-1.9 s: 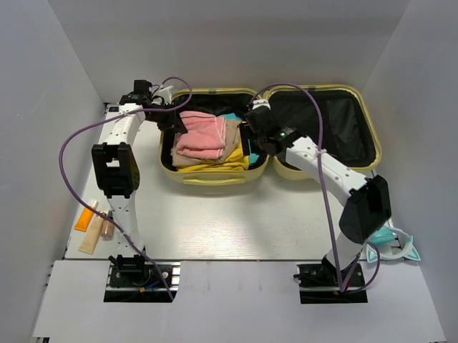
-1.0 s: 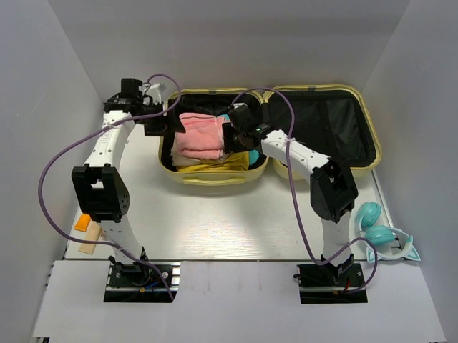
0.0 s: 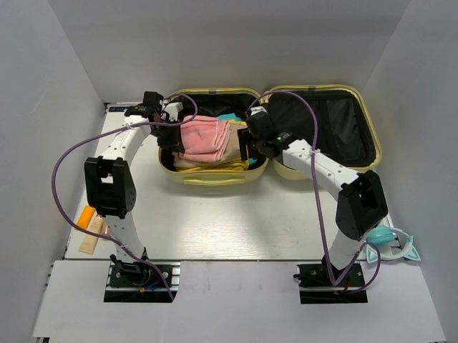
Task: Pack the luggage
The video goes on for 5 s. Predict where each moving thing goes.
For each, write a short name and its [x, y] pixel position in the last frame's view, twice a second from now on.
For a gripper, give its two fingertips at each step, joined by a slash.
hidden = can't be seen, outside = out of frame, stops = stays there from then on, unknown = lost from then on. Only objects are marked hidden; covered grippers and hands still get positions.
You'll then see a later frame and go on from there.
robot's left gripper: [182, 151]/[184, 151] [183, 152]/[185, 152] [181, 152]/[187, 152] [161, 138]/[183, 136] [150, 174]/[173, 169] [170, 128]/[190, 124] [189, 141]/[191, 140] [174, 138]/[196, 136] [116, 195]/[141, 186] [107, 213]/[131, 206] [101, 225]/[123, 214]
robot's right gripper: [243, 155]/[260, 151] [228, 146]/[242, 144] [241, 162]/[258, 160] [269, 150]/[293, 148] [321, 183]/[346, 189] [324, 187]/[349, 193] [326, 189]/[351, 194] [326, 187]/[350, 194] [312, 178]/[335, 184] [297, 177]/[319, 183] [293, 178]/[314, 183]

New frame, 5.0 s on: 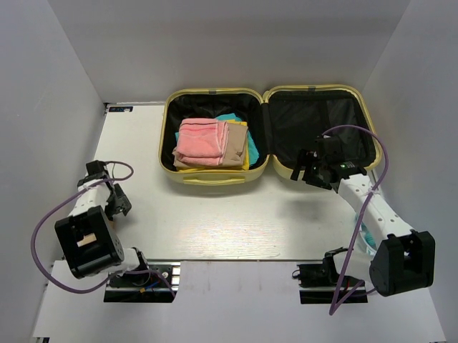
foundation bottle: [109, 225] [123, 223] [143, 178] [174, 124] [172, 139] stops
beige tube: [92, 233] [92, 233] [92, 233] [92, 233] [92, 233] [92, 233] [92, 233] [100, 228] [127, 192] [165, 139] [196, 125]
robot's left gripper: [102, 225]/[124, 215] [119, 227]/[129, 220] [141, 168]/[152, 164] [169, 124]/[184, 125] [129, 145]/[154, 144] [92, 227]/[113, 214] [91, 230]/[109, 214] [102, 219]/[104, 218] [131, 192]/[131, 192] [181, 102]/[181, 102] [200, 102]/[217, 101]
robot's right gripper: [292, 177]/[314, 183] [294, 175]/[316, 181] [303, 177]/[325, 183] [308, 177]/[331, 183] [307, 178]/[330, 184] [299, 183]/[321, 189] [303, 179]/[325, 184] [302, 171]/[325, 177] [305, 169]/[328, 174] [308, 172]/[332, 177] [314, 172]/[338, 179]

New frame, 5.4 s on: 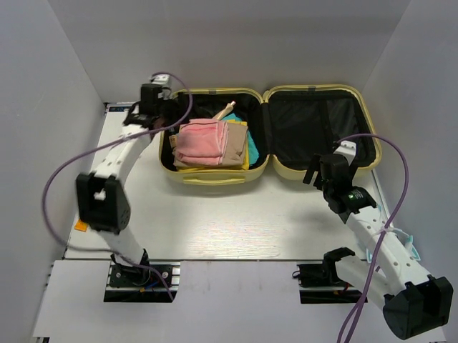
orange tube with white cap: [86, 216] hidden hidden hidden [82, 212] hidden hidden [97, 189] [121, 172] [165, 123] [183, 114]
robot's left gripper: [167, 119]/[188, 116] [94, 216]/[116, 205] [77, 216]/[98, 204] [84, 211]/[104, 199] [91, 203]/[111, 193] [128, 186]/[148, 180] [88, 189]/[110, 178] [87, 201]/[107, 191] [109, 185]/[109, 185] [168, 119]/[169, 119] [189, 104]/[204, 117]
robot's right gripper: [312, 173]/[335, 179] [308, 176]/[331, 182] [306, 163]/[330, 168] [302, 155]/[326, 159] [305, 151]/[330, 156] [307, 158]/[331, 164] [306, 163]/[330, 169] [303, 158]/[327, 163] [303, 158]/[326, 163] [305, 171]/[329, 176] [314, 174]/[338, 181]

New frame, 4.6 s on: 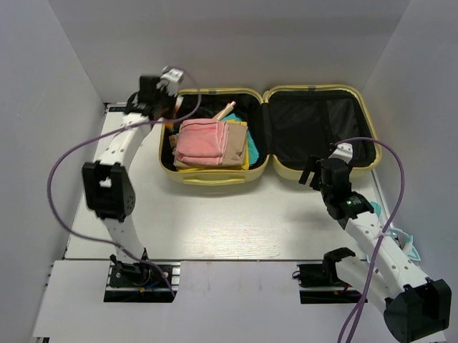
orange tube with white cap: [173, 113] [184, 114] [190, 114] stops
teal cat-ear headphones: [384, 234] [384, 234] [384, 234] [384, 234] [382, 234] [374, 221] [362, 193] [351, 166] [287, 132] [236, 110] [228, 103]
robot's left gripper: [173, 112]/[174, 112] [189, 103]/[204, 117] [169, 78]/[192, 83] [169, 161]/[192, 159] [164, 166]/[188, 163] [165, 162]/[188, 159] [162, 167]/[186, 163] [164, 173]/[187, 169] [160, 167]/[183, 162] [160, 168]/[182, 161] [163, 171]/[184, 165]
robot's right gripper: [306, 171]/[329, 176] [315, 174]/[339, 181] [349, 190]/[371, 205] [349, 212]/[371, 225] [346, 218]/[366, 233] [351, 216]/[358, 222] [351, 210]/[352, 211] [337, 169]/[338, 170] [272, 121]/[273, 120] [226, 123]/[226, 122] [220, 117]/[221, 114]

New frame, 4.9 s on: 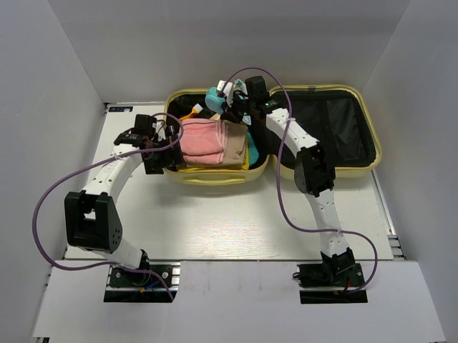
yellow suitcase: [269, 134] [269, 134] [269, 134] [269, 134] [269, 134] [270, 133] [272, 124] [256, 117] [237, 126] [231, 132] [231, 132]
pink towel: [202, 141] [202, 141] [202, 141] [202, 141] [202, 142] [201, 143] [205, 145] [213, 148] hidden hidden hidden
tan folded garment: [211, 146] [211, 146] [211, 146] [211, 146] [211, 146] [211, 146] [214, 148] [222, 150] hidden hidden hidden
teal cat-ear headphones: [230, 101] [223, 109] [223, 109] [223, 109] [223, 109] [222, 109] [223, 111] [225, 114] hidden hidden hidden
robot's left gripper: [164, 172]/[185, 165] [158, 157]/[178, 149] [150, 146]/[170, 137] [155, 153]/[173, 146] [166, 157]/[178, 154] [166, 157]/[173, 156] [172, 162]/[174, 162] [179, 168]/[180, 168] [167, 178]/[189, 171] [131, 197]/[150, 181] [152, 176]/[168, 165]
robot's right gripper: [221, 117]/[221, 115] [213, 126]/[220, 110] [240, 103]/[260, 96] [354, 146]/[378, 153] [359, 157]/[378, 170] [373, 166]/[373, 166] [376, 123]/[378, 123] [315, 93]/[320, 91] [212, 162]/[225, 137] [244, 147]/[266, 128] [307, 132]/[327, 128]

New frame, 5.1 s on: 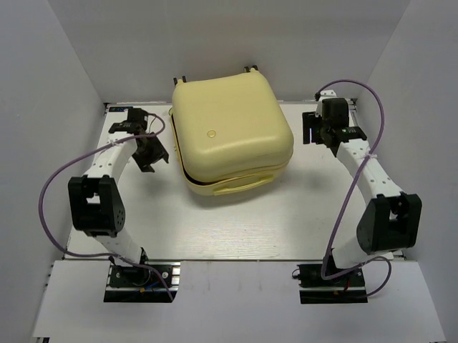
yellow suitcase: [231, 132] [225, 134] [205, 135] [196, 136] [196, 136] [196, 136] [196, 136] [192, 136] [189, 137] [186, 140] [185, 140]
robot's left gripper: [155, 171]/[168, 162] [165, 167]/[172, 163] [118, 177]/[134, 162] [134, 223]/[148, 203] [156, 209]/[167, 192] [162, 200]/[168, 189] [165, 194]/[166, 191] [165, 195]/[166, 192] [157, 196]/[159, 193] [149, 196]/[151, 193] [147, 196]/[149, 194]
robot's right gripper: [306, 136]/[325, 134] [287, 141]/[303, 137] [246, 170]/[256, 160] [242, 166]/[257, 156] [267, 150]/[286, 145] [273, 156]/[287, 150] [283, 119]/[298, 118] [256, 105]/[267, 105] [257, 111]/[269, 109] [266, 145]/[277, 138] [251, 158]/[258, 150]

